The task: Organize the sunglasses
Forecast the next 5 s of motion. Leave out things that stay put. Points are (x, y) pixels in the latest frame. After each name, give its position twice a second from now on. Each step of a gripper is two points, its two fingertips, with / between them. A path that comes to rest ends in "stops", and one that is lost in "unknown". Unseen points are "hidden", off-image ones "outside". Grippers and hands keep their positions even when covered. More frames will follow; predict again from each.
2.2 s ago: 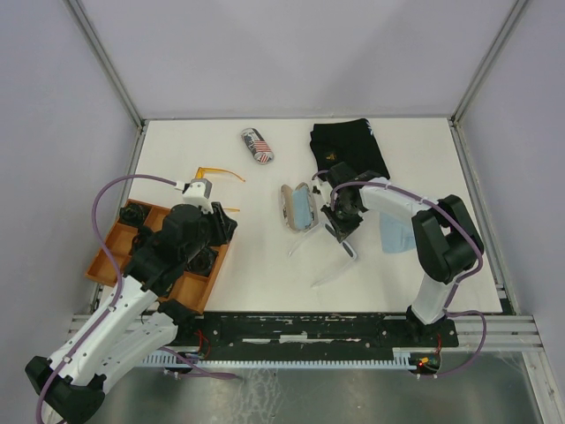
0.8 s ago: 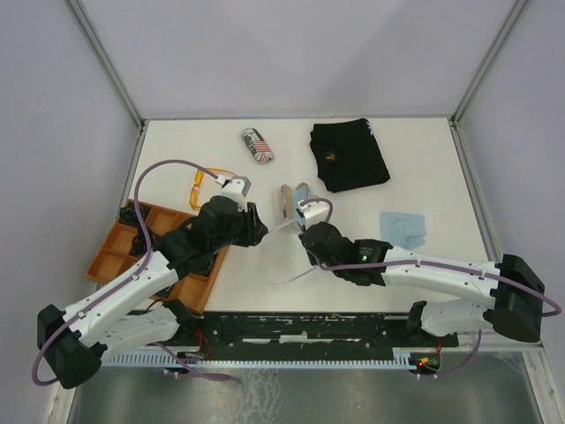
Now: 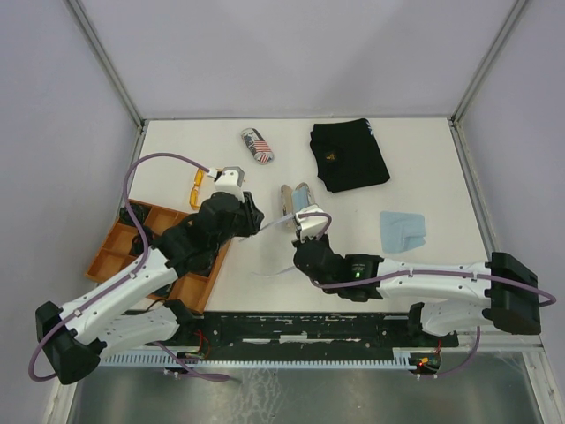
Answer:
white-framed sunglasses: (294, 243) (295, 241) (297, 241) (298, 240) (304, 234) (334, 207) (337, 205) (339, 202) (335, 205) (324, 214) (316, 218)
robot's left gripper: (254, 214)/(262, 215) (264, 221)/(272, 221) (274, 227)/(281, 229) (280, 230)/(287, 231) (279, 228)/(287, 230) (283, 226)/(289, 228) (285, 237)/(291, 239) (288, 225)/(294, 227) (292, 223)/(298, 225) stops
robot's right gripper: (300, 239)/(300, 239) (300, 237)/(300, 237) (300, 236)/(300, 236) (297, 237)/(297, 237) (302, 234)/(302, 234) (345, 202)/(345, 202) (352, 193)/(352, 193) (346, 199)/(346, 199) (338, 205)/(338, 205) (326, 214)/(326, 214) (318, 217)/(318, 217)

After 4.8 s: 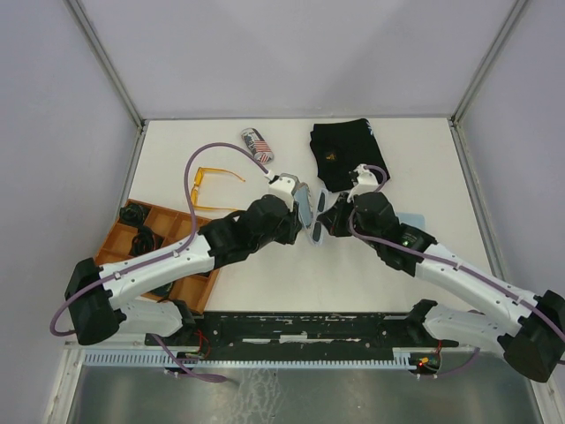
white-framed sunglasses: (318, 218) (312, 218) (314, 220) (332, 228) (337, 234) (340, 238) (341, 238) (341, 239) (343, 242) stops
patterned glasses case with blue lining: (298, 207) (298, 207) (298, 207) (298, 207) (299, 207) (299, 207) (299, 208) (292, 215) (274, 227) (271, 240) (276, 253)
robot's left gripper: (294, 223)/(300, 225) (296, 223)/(302, 225) (296, 221)/(304, 223) (269, 199)/(280, 199) (273, 204)/(286, 202) (279, 205)/(291, 203) (286, 207)/(291, 206) (283, 211)/(286, 210) (262, 223)/(265, 223) (254, 236)/(257, 236) (261, 248)/(265, 248)
robot's right gripper: (320, 216)/(320, 216) (314, 217)/(314, 217) (313, 218)/(313, 218) (334, 230)/(334, 230) (341, 237)/(341, 237) (342, 238)/(342, 238) (342, 238)/(342, 238) (343, 238)/(343, 238) (345, 241)/(345, 241) stops

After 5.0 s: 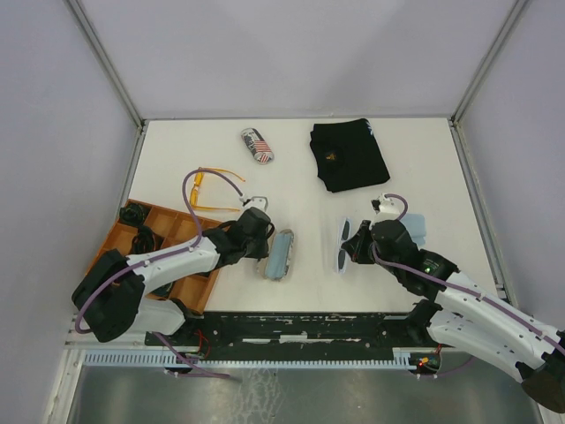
white-framed sunglasses: (343, 245) (340, 245) (332, 246) (314, 249) (300, 251) (293, 251) (288, 252) stops
robot's left gripper: (262, 248)/(267, 248) (264, 247)/(274, 248) (269, 247)/(279, 248) stops
robot's right gripper: (344, 245)/(344, 245) (344, 244)/(344, 244) (334, 245)/(334, 245) (315, 248)/(315, 248) (299, 249)/(299, 249) (292, 248)/(292, 248) (289, 250)/(289, 250) (288, 253)/(288, 253) (285, 253)/(285, 253) (285, 252)/(285, 252) (287, 252)/(291, 253)

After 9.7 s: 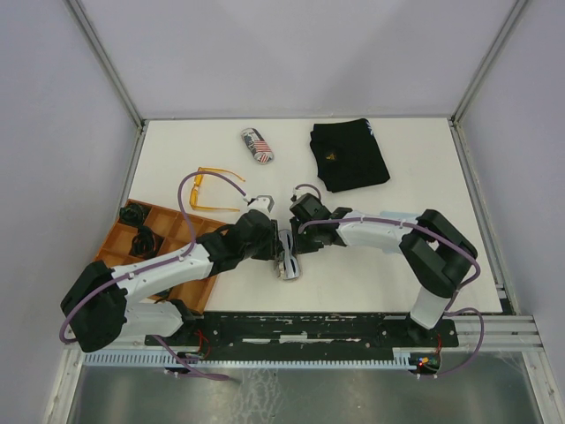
robot's left gripper: (272, 247)/(281, 248) (272, 247)/(281, 248) (272, 247)/(281, 248) (272, 247)/(281, 248) (272, 247)/(281, 248) (272, 247)/(281, 248) (272, 247)/(281, 248) (272, 247)/(282, 248) (274, 247)/(282, 248) (278, 246)/(287, 247) (283, 251)/(291, 253)
robot's right gripper: (294, 252)/(297, 252) (293, 246)/(298, 246) (293, 249)/(298, 248) (291, 250)/(297, 250) (292, 251)/(297, 251) (292, 251)/(297, 250) (298, 240)/(303, 240) (301, 254)/(305, 253) (298, 255)/(301, 254) stops

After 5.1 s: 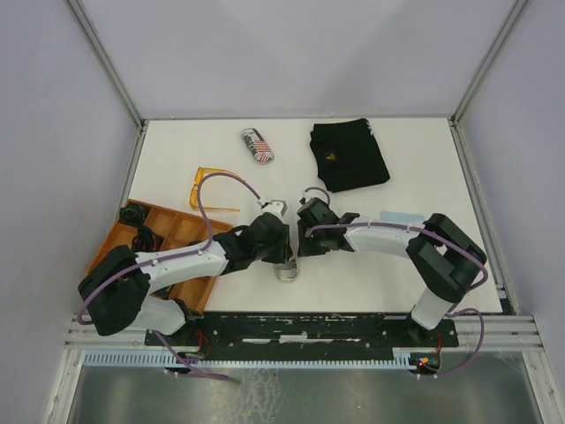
patterned glasses case with blue lining: (285, 259) (284, 259) (284, 259) (285, 259) (286, 258) (288, 250) (292, 226) (296, 203) (298, 192) stops
robot's left gripper: (282, 251)/(291, 253) (273, 243)/(290, 245) (251, 234)/(271, 233) (223, 228)/(244, 226) (213, 230)/(235, 228) (210, 232)/(232, 230) (210, 233)/(233, 231) (213, 236)/(235, 234) (217, 234)/(241, 233) (235, 178)/(259, 172) (255, 154)/(276, 148)
robot's right gripper: (300, 253)/(305, 253) (316, 240)/(330, 240) (299, 250)/(324, 249) (273, 255)/(300, 251) (271, 261)/(296, 254) (278, 258)/(297, 254) (286, 217)/(304, 214) (288, 195)/(306, 193) (288, 197)/(313, 193) (323, 204)/(351, 203) (340, 230)/(367, 229)

